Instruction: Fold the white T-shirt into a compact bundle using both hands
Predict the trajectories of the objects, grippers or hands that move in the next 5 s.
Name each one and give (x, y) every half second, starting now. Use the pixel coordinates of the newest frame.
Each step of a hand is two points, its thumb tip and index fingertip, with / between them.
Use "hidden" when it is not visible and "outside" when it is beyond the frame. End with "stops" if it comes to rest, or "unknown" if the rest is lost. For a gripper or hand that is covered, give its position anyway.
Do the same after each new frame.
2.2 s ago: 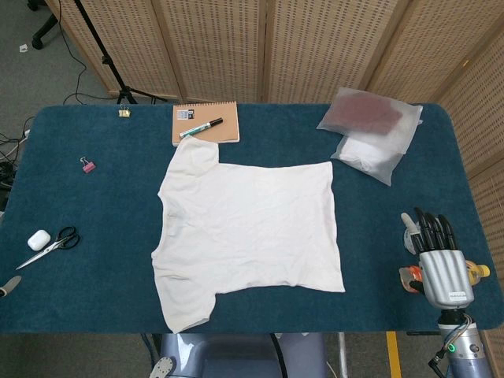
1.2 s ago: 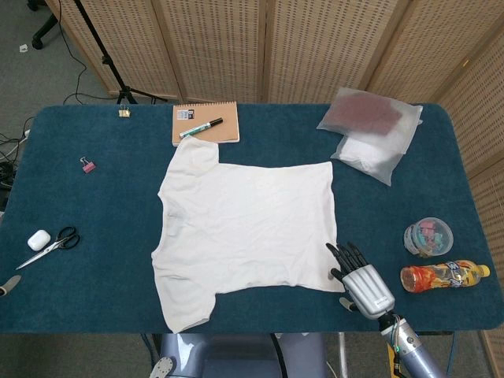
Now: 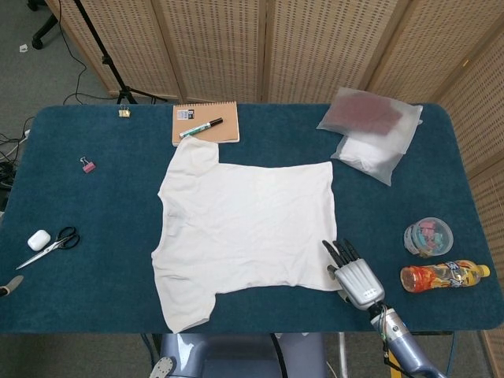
left robot hand: (21, 277)/(0, 228) (22, 277)/(0, 228) (39, 280)/(25, 228) (80, 297)/(82, 255) (133, 323)/(148, 300) (154, 332)/(168, 308) (166, 334)/(176, 311) (171, 333)/(181, 313) (173, 331)/(183, 315) (173, 327)/(180, 317) (170, 325)/(174, 318)

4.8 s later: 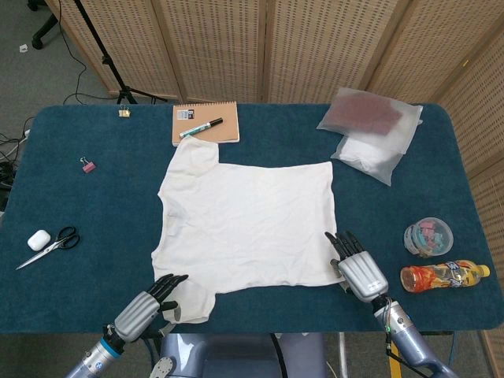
white T-shirt: (239, 229) (239, 229) (234, 237) (229, 255) (227, 264) (230, 258) (234, 240) (235, 231) (234, 228) stops
left robot hand: (173, 324)/(177, 318) (165, 325)/(169, 319) (151, 339)/(155, 334) (140, 363)/(144, 355) (136, 369)/(141, 361) (140, 325)/(144, 315) (142, 260)/(148, 245) (150, 219)/(153, 209) (150, 209)/(154, 199) (145, 206)/(148, 194) (147, 198)/(149, 187)
right robot hand: (341, 283)/(338, 276) (336, 287)/(332, 280) (330, 309)/(325, 302) (324, 335)/(318, 329) (321, 345)/(315, 340) (324, 315)/(319, 308) (332, 266)/(329, 257) (337, 236)/(335, 226) (332, 225)/(329, 214) (328, 226)/(320, 205) (349, 226)/(348, 177)

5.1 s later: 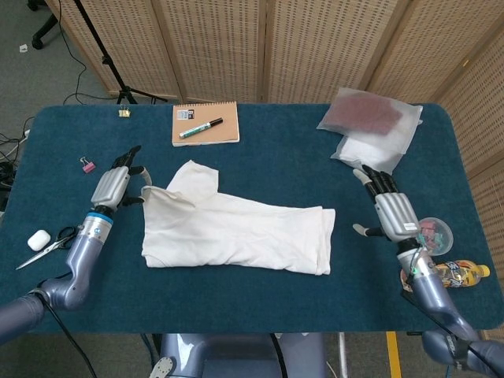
left robot hand: (147, 196)/(150, 185) (154, 183)/(157, 173) (163, 176)/(166, 166) (178, 175)/(181, 145) (167, 181)/(169, 137) (130, 222)/(137, 202) (136, 232)/(146, 208) (146, 232)/(156, 208) (153, 225)/(162, 205) (155, 224)/(164, 206) (155, 223)/(163, 210)
right robot hand: (354, 226)/(355, 171) (380, 238)/(385, 181) (386, 236)/(393, 180) (385, 236)/(392, 180) (382, 237)/(388, 181) (378, 240)/(383, 184) (378, 240)/(382, 184) stops

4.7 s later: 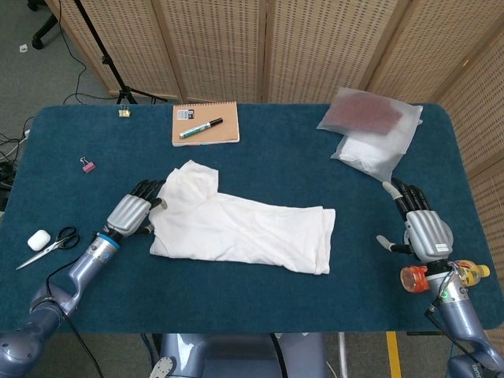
white T-shirt: (235, 223) (234, 223) (220, 220) (169, 216) (146, 213) (169, 216) (190, 217) (195, 217) stops
left robot hand: (155, 225)/(165, 207) (155, 221)/(161, 212) (136, 217)/(142, 207) (82, 212)/(87, 198) (63, 203)/(68, 188) (129, 204)/(135, 190) (191, 210)/(198, 195) (217, 223)/(225, 207) (222, 227)/(232, 193) (198, 226)/(207, 180) (213, 243)/(226, 199)

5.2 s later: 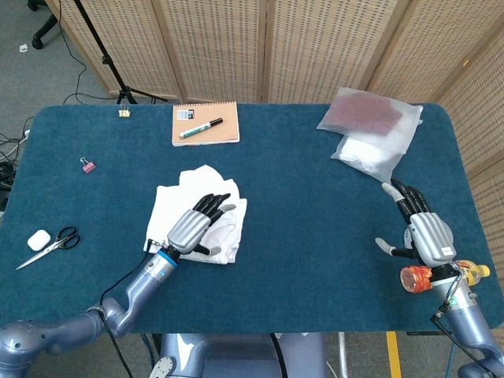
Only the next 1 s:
left robot hand: (220, 250)/(234, 206) (218, 245)/(231, 200) (126, 221)/(124, 169)
right robot hand: (376, 239)/(383, 184) (378, 239)/(385, 184) (388, 237)/(396, 180)

